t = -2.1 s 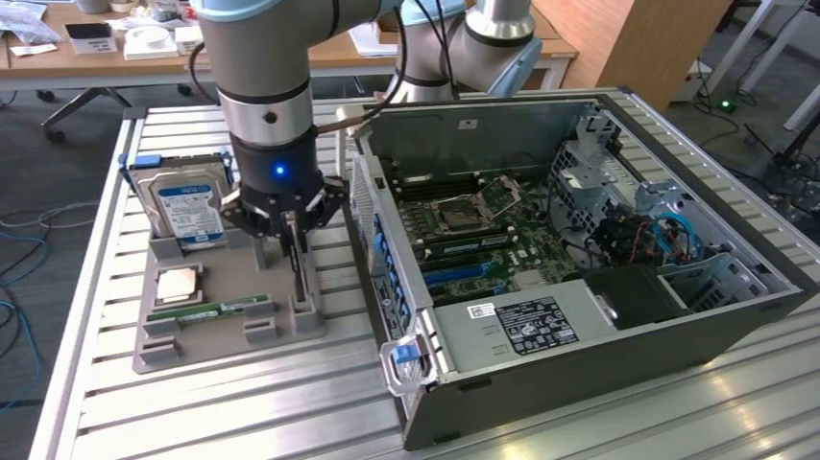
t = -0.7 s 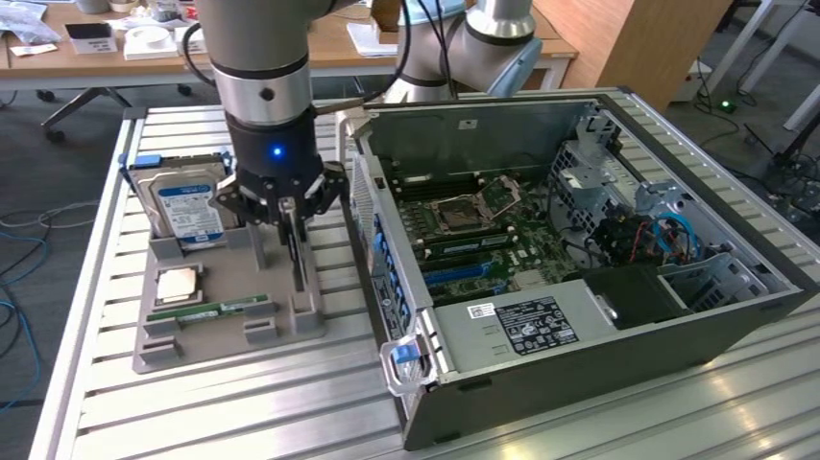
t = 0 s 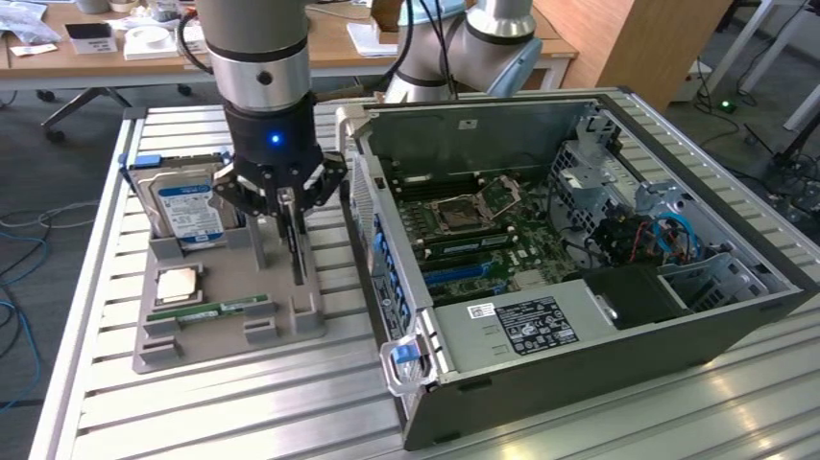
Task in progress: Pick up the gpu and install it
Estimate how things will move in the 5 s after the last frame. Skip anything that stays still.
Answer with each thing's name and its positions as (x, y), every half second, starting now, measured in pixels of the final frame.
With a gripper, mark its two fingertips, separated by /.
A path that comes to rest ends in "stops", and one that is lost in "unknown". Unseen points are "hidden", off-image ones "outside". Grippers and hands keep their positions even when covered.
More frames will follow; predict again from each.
graphics card: (291, 234) (290, 227) (289, 220) (288, 213) (287, 205) (286, 197) (285, 192) (284, 187) (284, 182) (283, 178) (283, 172)
gripper: (301, 229)/(287, 232) (300, 223)/(285, 226) (299, 216)/(284, 218) (298, 208)/(283, 210) (297, 201)/(282, 203) (296, 194)/(281, 197) (295, 189)/(280, 191) (295, 184)/(279, 186) (294, 180)/(278, 182) (294, 176)/(278, 178) (293, 173)/(277, 175)

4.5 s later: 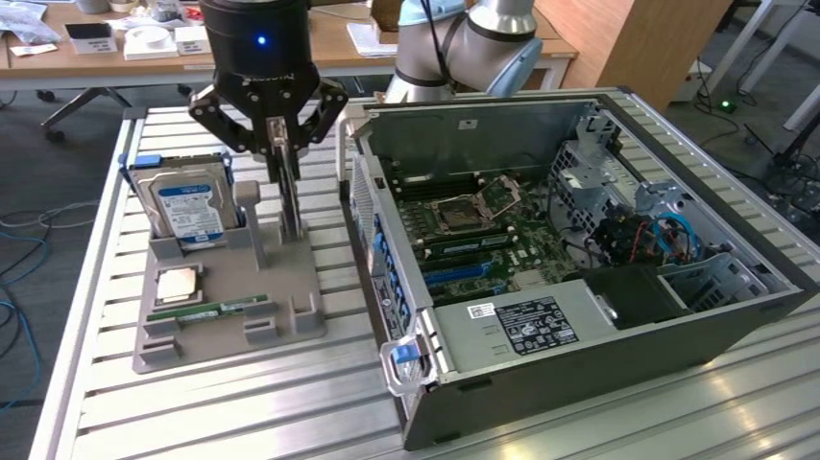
graphics card: (283, 178) (283, 172) (282, 167) (281, 161) (281, 155) (281, 154) (281, 151) (280, 147) (279, 143) stops
gripper: (294, 176)/(278, 178) (293, 173)/(277, 175) (293, 167)/(276, 170) (292, 161)/(275, 163) (291, 156)/(274, 158) (291, 155)/(274, 157) (291, 153)/(274, 155) (290, 146)/(273, 148) stops

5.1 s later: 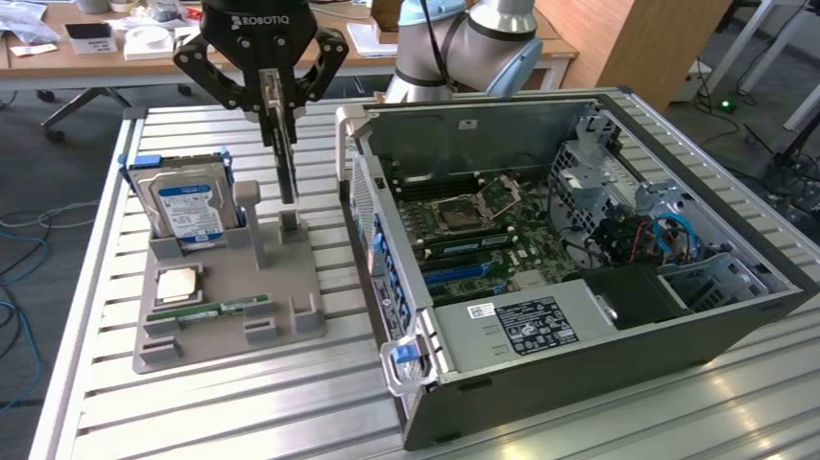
graphics card: (279, 138) (281, 138) (285, 138) (291, 137) (299, 136) (305, 135) (311, 135) (320, 134) (325, 134) (331, 133) (335, 133)
gripper: (289, 141)/(272, 143) (290, 141)/(273, 143) (294, 141)/(277, 143) (301, 140)/(283, 142) (308, 139)/(291, 141) (313, 139)/(296, 141) (320, 138)/(303, 140) (328, 138)/(311, 140) (333, 137)/(316, 139) (337, 137)/(321, 139) (341, 136)/(324, 138)

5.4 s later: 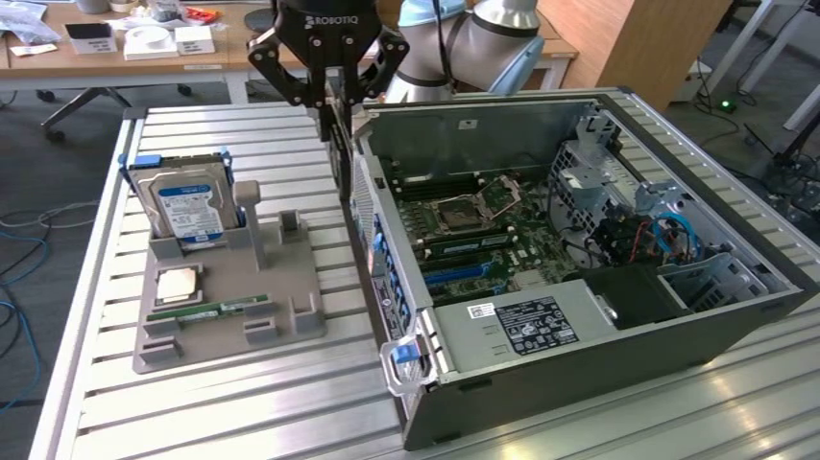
graphics card: (338, 133) (341, 133) (345, 132) (349, 132) (352, 132) (356, 132) (359, 132) (369, 131) (381, 130) (389, 130) (398, 129)
gripper: (344, 136)/(327, 138) (346, 136)/(330, 138) (349, 136)/(333, 138) (353, 135)/(337, 137) (356, 135)/(340, 137) (359, 135)/(343, 137) (363, 134)/(347, 136) (373, 133)/(358, 135) (382, 133)/(366, 135) (391, 132)/(375, 134) (399, 131)/(384, 133)

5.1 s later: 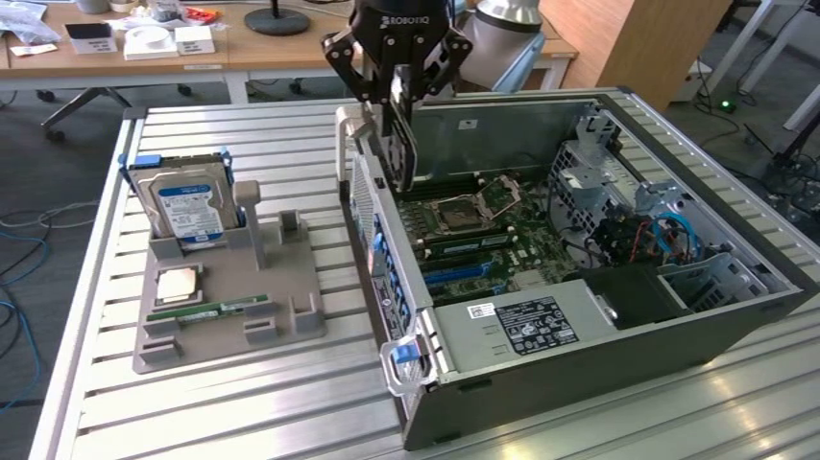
graphics card: (400, 129) (408, 129) (416, 129) (423, 128) (428, 128) (435, 127) (442, 126) (448, 126) (455, 126) (461, 125) (467, 125)
gripper: (401, 131)/(386, 133) (409, 130)/(394, 132) (417, 130)/(402, 131) (423, 129)/(409, 131) (429, 129)/(415, 130) (436, 128)/(421, 130) (442, 127)/(428, 129) (448, 127)/(434, 129) (455, 126)/(441, 128) (462, 126)/(448, 127) (467, 125)/(453, 127)

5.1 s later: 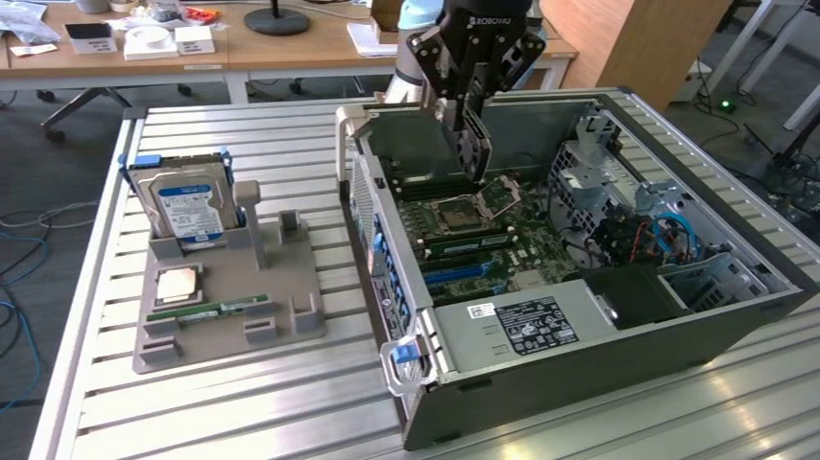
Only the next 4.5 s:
graphics card: (468, 125) (473, 125) (477, 125) (482, 124) (487, 124) (492, 123) (496, 123) (500, 123) (505, 123) (507, 123)
gripper: (468, 125)/(454, 127) (473, 125)/(459, 126) (478, 124)/(465, 126) (483, 124)/(470, 125) (488, 123)/(475, 125) (493, 123)/(480, 125) (497, 123)/(484, 124) (502, 122)/(488, 124) (506, 122)/(493, 123) (511, 122)/(498, 123)

